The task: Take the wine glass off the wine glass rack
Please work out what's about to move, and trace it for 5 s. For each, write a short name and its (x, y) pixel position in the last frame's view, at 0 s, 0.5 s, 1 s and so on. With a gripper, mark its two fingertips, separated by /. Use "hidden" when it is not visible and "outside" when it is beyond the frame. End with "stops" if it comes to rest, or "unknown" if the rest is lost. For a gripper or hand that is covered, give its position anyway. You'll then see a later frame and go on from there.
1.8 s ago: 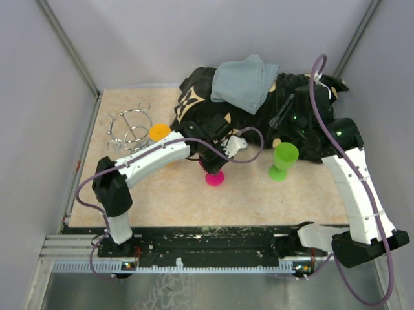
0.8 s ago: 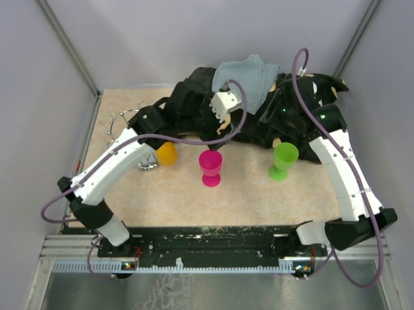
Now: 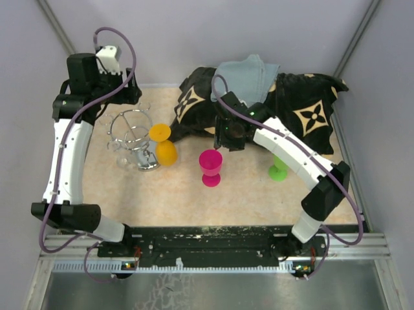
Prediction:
pink plastic wine glass: (210, 167) (210, 167) (208, 165) (231, 162) (250, 163) (255, 163) stops
robot's left gripper: (121, 91)/(142, 93) (125, 95)/(145, 97) (126, 95)/(146, 97) (128, 93)/(147, 95) (129, 94)/(148, 96) (129, 93)/(148, 95) (130, 95)/(148, 96) (96, 102)/(114, 96) (80, 111)/(93, 100) stops
robot's right gripper: (217, 148)/(230, 149) (216, 161)/(227, 161) (222, 160)/(223, 160) (248, 156)/(248, 156) (264, 160)/(264, 160) (266, 158)/(268, 159) (258, 140)/(271, 142) (232, 116)/(246, 120) (187, 125)/(197, 130) (167, 128)/(174, 134) (166, 131)/(171, 135)

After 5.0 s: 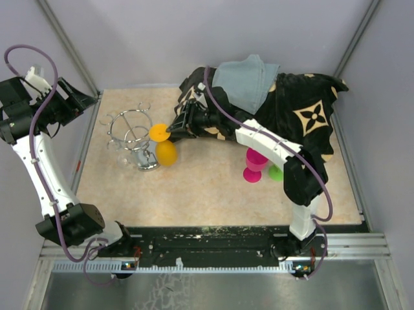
orange plastic wine glass: (164, 146) (163, 144) (168, 144) (175, 143) (193, 122) (197, 82) (200, 64) (201, 60) (196, 64) (187, 66) (184, 65)
robot's left gripper: (83, 110)/(95, 100) (83, 110)/(96, 100) (86, 112)/(98, 102) (86, 112)/(98, 102) (86, 101)/(97, 92) (150, 80)/(154, 74) (168, 69)/(167, 62) (173, 69)/(170, 63) (176, 67)/(172, 63) (171, 62)/(169, 61) (170, 63)/(170, 63)
robot's right gripper: (166, 132)/(171, 135) (168, 136)/(168, 137) (169, 135)/(170, 136) (175, 135)/(175, 135) (197, 115)/(198, 116) (214, 72)/(214, 72) (225, 68)/(225, 68) (228, 66)/(228, 66) (222, 70)/(222, 70) (222, 75)/(222, 75) (219, 84)/(217, 87)

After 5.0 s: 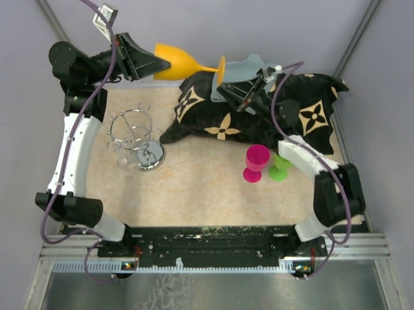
orange plastic wine glass: (184, 65) (214, 101) (216, 125) (220, 146) (222, 158) (225, 164) stops
robot's left gripper: (171, 63)/(171, 63) (213, 102)/(213, 102) (217, 126)/(217, 126) (223, 150)/(223, 150) (225, 162)/(225, 162) (231, 164)/(231, 164) (230, 157)/(236, 167) (215, 120)/(225, 132) (112, 95)/(129, 95) (97, 128)/(111, 122) (103, 150)/(115, 138)
robot's right gripper: (221, 83)/(219, 87) (255, 92)/(260, 96) (269, 109)/(278, 116) (274, 114)/(285, 122) (276, 117)/(288, 124) (277, 117)/(288, 124) (277, 117)/(289, 124) (272, 115)/(284, 122) (208, 113)/(220, 116) (191, 119)/(203, 122) (192, 123)/(204, 124)

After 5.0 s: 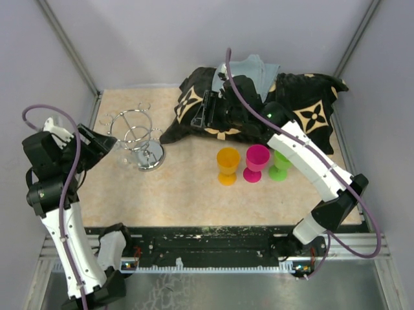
robot's left gripper: (103, 150)/(115, 138) (102, 148)/(109, 132) (103, 143)/(108, 128) (102, 138)/(106, 124) (98, 142)/(100, 127) (106, 147)/(107, 135) (110, 154)/(112, 143) (112, 156)/(113, 148) stops
robot's right gripper: (192, 123)/(204, 124) (194, 123)/(206, 125) (201, 124)/(213, 126) (202, 126)/(213, 128) (203, 126)/(213, 128) (202, 127)/(213, 130) stops

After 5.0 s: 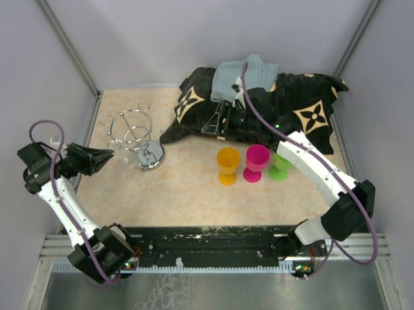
clear wine glass: (124, 157) (122, 158) (119, 158) (118, 158) (117, 158) (115, 160) (113, 163) (109, 163) (94, 151) (81, 126) (109, 100)
robot's left gripper: (112, 153)/(112, 151) (113, 151)/(113, 151) (111, 149)/(111, 149) (110, 148)/(110, 148) (110, 148)/(110, 148) (108, 151)/(108, 151) (105, 154)/(105, 154) (101, 153)/(101, 153) (89, 143)/(89, 143) (75, 119)/(75, 119) (105, 100)/(105, 100)
robot's right gripper: (203, 130)/(212, 132) (203, 132)/(212, 135) (203, 132)/(212, 135) (203, 132)/(213, 134) (203, 132)/(212, 134) (203, 132)/(213, 134) (204, 132)/(213, 134) (203, 133)/(212, 135) (200, 126)/(209, 128) (198, 119)/(207, 122) (208, 113)/(218, 117)

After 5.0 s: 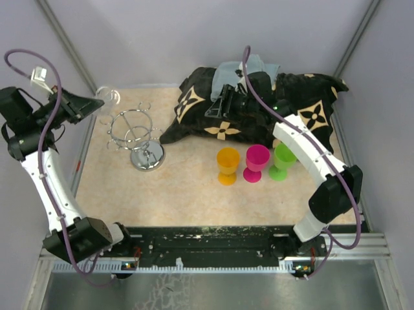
clear wine glass: (107, 101) (126, 86) (158, 83) (179, 97) (195, 114) (205, 126) (209, 130) (211, 129) (215, 131) (213, 132) (247, 101)
robot's left gripper: (103, 101)/(103, 101) (124, 90)/(124, 90) (158, 101)/(158, 101) (180, 123)/(180, 123) (184, 145)/(184, 145) (185, 155)/(185, 155) (187, 156)/(187, 156) (188, 156)/(188, 156) (189, 153)/(189, 153) (189, 141)/(187, 153) (174, 75)/(189, 95)
robot's right gripper: (207, 114)/(216, 117) (215, 108)/(225, 111) (220, 87)/(231, 90) (235, 78)/(246, 81) (230, 82)/(240, 84) (220, 91)/(227, 93) (222, 106)/(229, 107) (219, 109)/(225, 108) (211, 123)/(215, 121) (211, 128)/(212, 128) (246, 89)/(248, 89)

